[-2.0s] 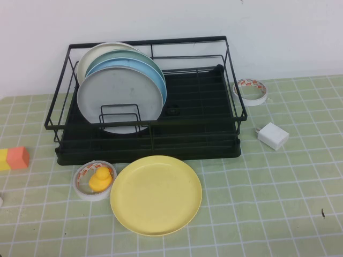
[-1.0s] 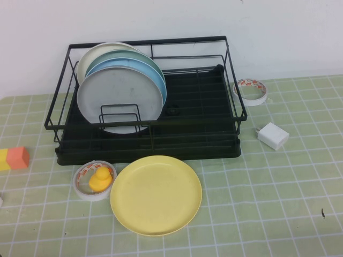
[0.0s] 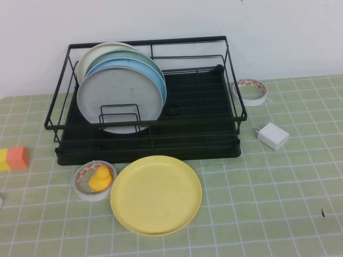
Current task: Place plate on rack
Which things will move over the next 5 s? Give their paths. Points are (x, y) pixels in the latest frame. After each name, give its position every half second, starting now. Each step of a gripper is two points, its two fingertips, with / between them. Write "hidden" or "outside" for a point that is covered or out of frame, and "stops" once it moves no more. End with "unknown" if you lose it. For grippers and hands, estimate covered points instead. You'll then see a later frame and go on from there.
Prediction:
yellow plate: (156, 195) (156, 195) (156, 195) (156, 195) (156, 195) (156, 195) (156, 199) (150, 211) (114, 219) (92, 228) (89, 210)
robot's left gripper: outside outside outside outside (3, 245)/(3, 245) (9, 240)/(9, 240) (9, 239)/(9, 239) (11, 239)/(11, 239) (27, 249)/(53, 232) (32, 256)/(58, 238) (39, 253)/(63, 236)
robot's right gripper: outside outside outside outside (261, 169)/(261, 169) (188, 184)/(201, 182) (191, 197)/(202, 196) (194, 196)/(195, 196) (150, 201)/(150, 201) (137, 197)/(137, 197) (150, 170)/(151, 170)

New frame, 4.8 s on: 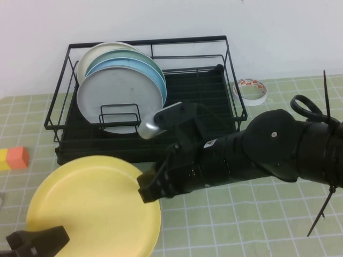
yellow plate: (94, 213) (81, 206) (69, 198) (59, 185) (51, 137) (84, 112) (112, 95) (117, 104) (122, 110) stops
robot's left gripper: (39, 254)/(63, 236) (31, 239)/(56, 223) (31, 227)/(46, 219) (18, 198)/(24, 198) outside/(7, 140) (67, 70)/(71, 76) (91, 73)/(93, 78) (93, 76)/(96, 83) (70, 20)/(89, 39) outside outside
robot's right gripper: (142, 182)/(142, 181) (148, 178)/(148, 178) (123, 162)/(123, 161) (115, 153)/(131, 139) (211, 150)/(212, 148) (319, 229)/(319, 229) (330, 235)/(330, 235) (332, 233)/(332, 233) (337, 230)/(337, 229) outside outside

